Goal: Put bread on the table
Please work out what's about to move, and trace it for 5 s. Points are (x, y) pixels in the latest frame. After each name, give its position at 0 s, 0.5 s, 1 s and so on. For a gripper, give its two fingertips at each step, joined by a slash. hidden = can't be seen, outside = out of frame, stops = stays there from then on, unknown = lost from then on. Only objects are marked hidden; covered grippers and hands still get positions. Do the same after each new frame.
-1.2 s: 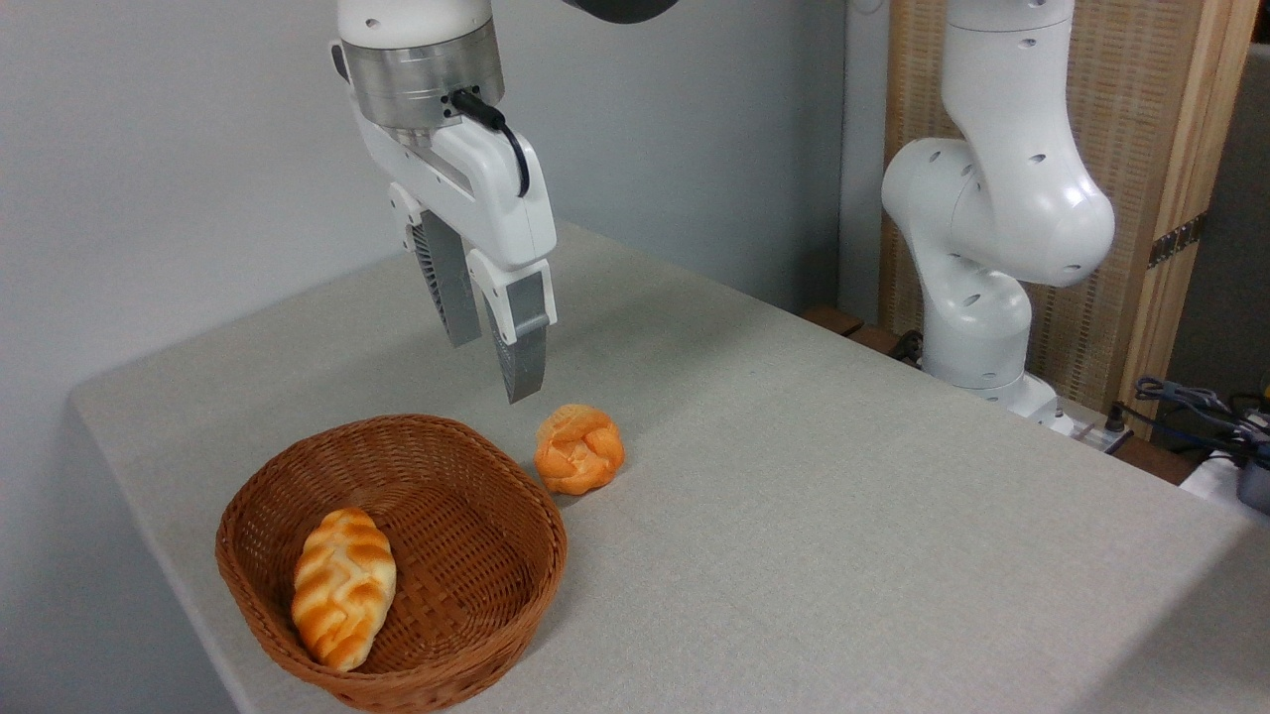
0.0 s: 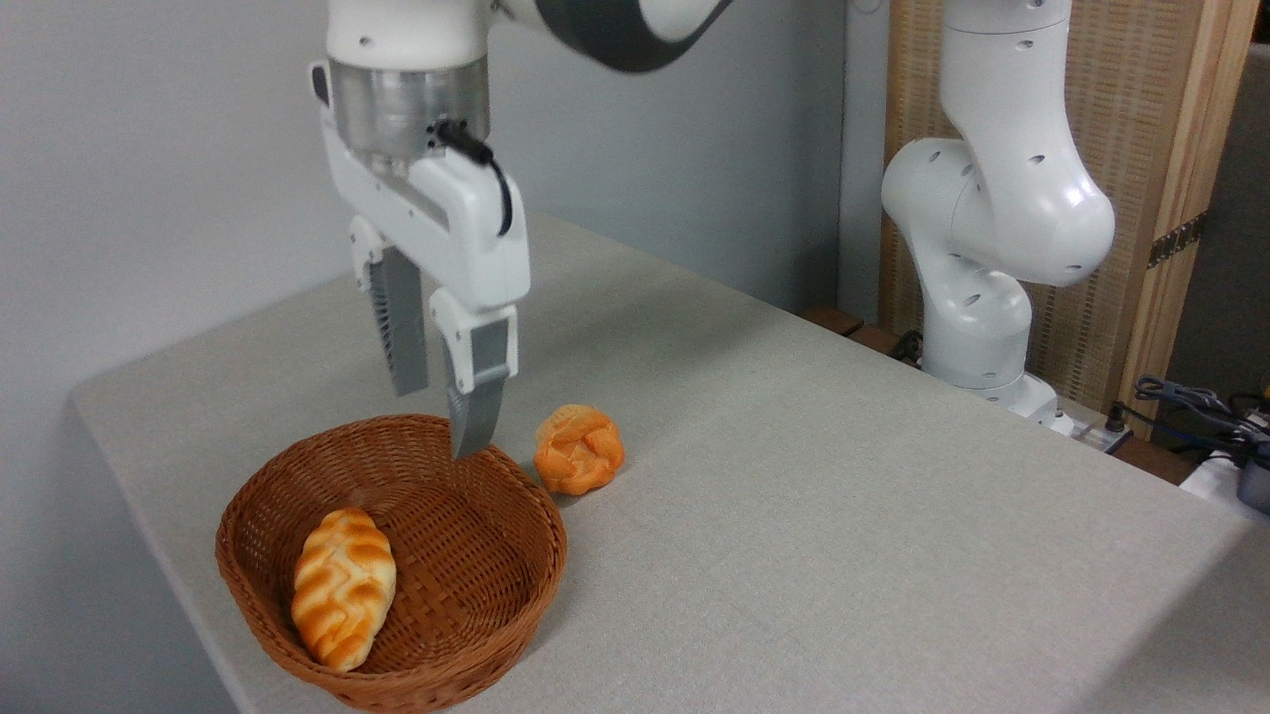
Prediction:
long braided bread loaf: (343, 587) (343, 587) (343, 587) (343, 587) (343, 587) (343, 587) (343, 589) (344, 580) (347, 523) (379, 459) (503, 414)
robot gripper: (407, 393)/(462, 458) (373, 412)/(441, 472) (339, 431)/(420, 485) (310, 457)/(400, 505) (300, 510)/(387, 549) (298, 549)/(381, 583) (312, 553)/(374, 582) (326, 543)/(369, 567) (338, 479)/(370, 498) (378, 412)/(400, 425) (505, 375)/(524, 387)

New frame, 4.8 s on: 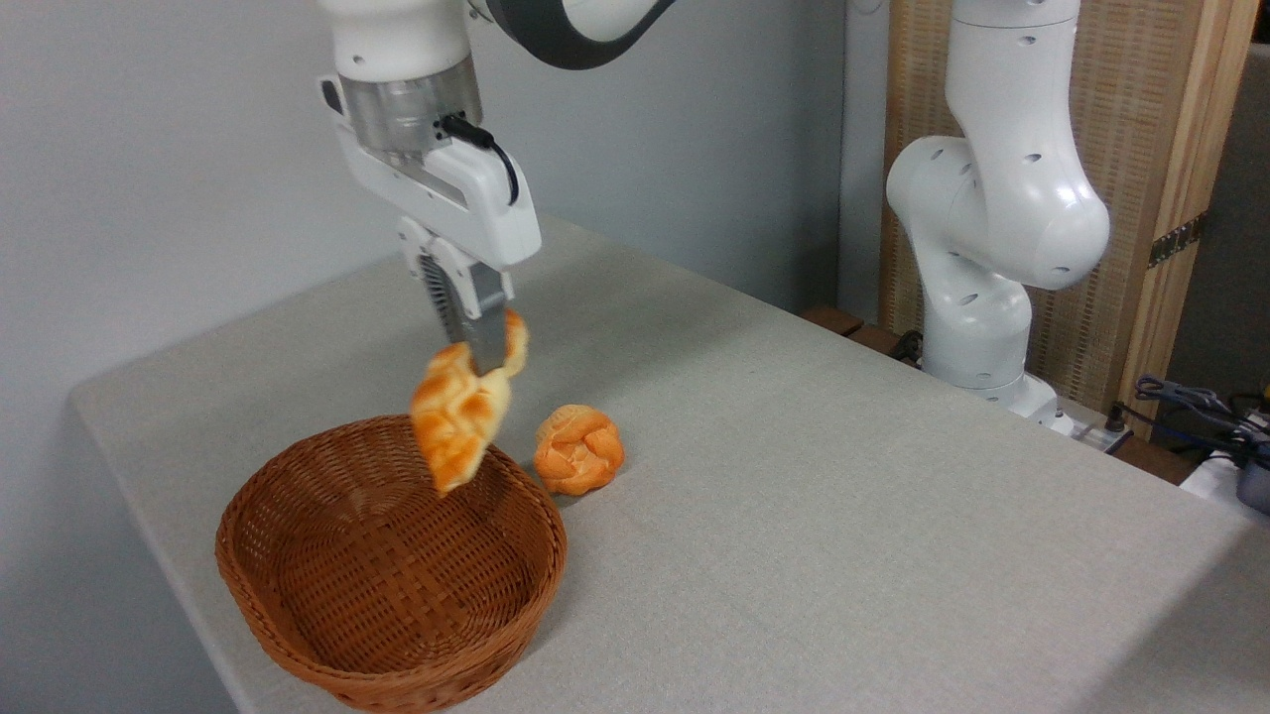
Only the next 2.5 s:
long braided bread loaf: (466, 403) (559, 431) (593, 440) (613, 445) (651, 472) (659, 478)
robot gripper: (468, 363)/(488, 375) (559, 393)/(578, 405) (595, 406)/(612, 418) (617, 415)/(633, 427) (608, 409)/(648, 441) (588, 386)/(635, 440)

